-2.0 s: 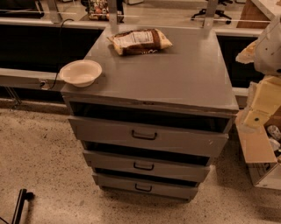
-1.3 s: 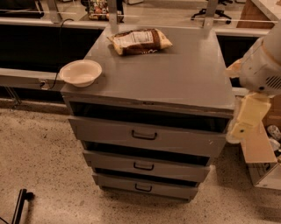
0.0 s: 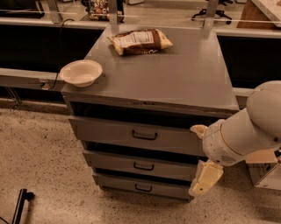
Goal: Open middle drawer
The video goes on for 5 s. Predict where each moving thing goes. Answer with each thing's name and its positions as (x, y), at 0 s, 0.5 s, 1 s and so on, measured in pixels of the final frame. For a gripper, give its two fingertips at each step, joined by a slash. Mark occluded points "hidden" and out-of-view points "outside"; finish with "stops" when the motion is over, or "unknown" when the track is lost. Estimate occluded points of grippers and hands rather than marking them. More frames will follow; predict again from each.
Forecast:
robot gripper: (191, 128)/(192, 194) (194, 145)/(194, 205) (198, 148)/(197, 206) (186, 155)/(185, 211) (180, 161)/(179, 213) (177, 162)/(176, 210) (177, 155)/(174, 199) (176, 156)/(173, 191) (175, 158)/(172, 186) (174, 160)/(172, 184) (176, 159)/(172, 186)

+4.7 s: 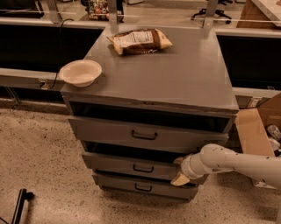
robot gripper: (174, 161)/(172, 183) (177, 157)/(173, 188) (180, 154)/(174, 193) (175, 159)/(172, 185) (173, 162)/(172, 178) (173, 164)/(172, 178) (173, 162)/(172, 184) (175, 157)/(173, 190) (180, 154)/(174, 193) stops

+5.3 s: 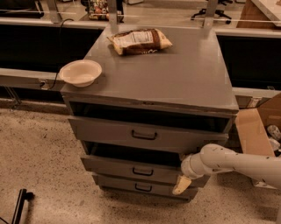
robot gripper: (180, 154)/(174, 193) (175, 160)/(172, 184) (173, 165)/(172, 176) (173, 165)/(172, 175) (173, 166)/(172, 175) (173, 163)/(172, 179) (176, 155)/(173, 191) (177, 154)/(173, 191) (175, 156)/(172, 189) (174, 161)/(171, 183) (175, 156)/(172, 189)

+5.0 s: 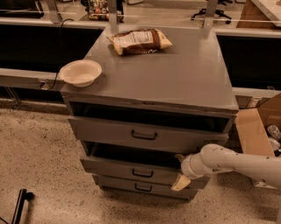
robot gripper: (175, 156)/(172, 189) (178, 154)/(173, 192) (180, 154)/(174, 193) (180, 154)/(174, 193) (180, 154)/(174, 193) (180, 154)/(174, 193) (180, 154)/(174, 193) (175, 160)/(172, 184) (172, 166)/(172, 175) stops

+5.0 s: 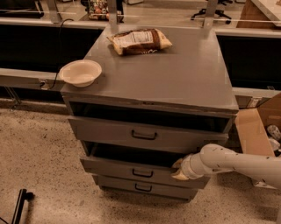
robot gripper: (172, 166)/(172, 175) (172, 166)/(172, 175) (172, 166)/(172, 175) (175, 160)/(172, 184) (177, 154)/(173, 192) (178, 157)/(176, 201) (176, 168)/(177, 217) (174, 164)/(176, 212) (173, 160)/(174, 206) (175, 163)/(175, 196) (175, 166)/(175, 190)

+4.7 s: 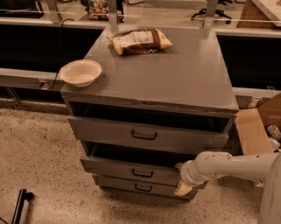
grey drawer with black handle: (144, 167) (144, 167) (144, 169) (144, 171) (144, 171) (144, 171) (144, 171) (143, 177) (143, 181) stops
robot gripper: (175, 165)/(175, 193) (176, 166)/(176, 188) (176, 169)/(176, 187) (177, 171)/(179, 198) (178, 165)/(180, 203) (179, 163)/(180, 204) (179, 174)/(177, 204) (176, 187)/(181, 221) (174, 187)/(184, 222) (175, 178)/(185, 222) (176, 173)/(182, 208)

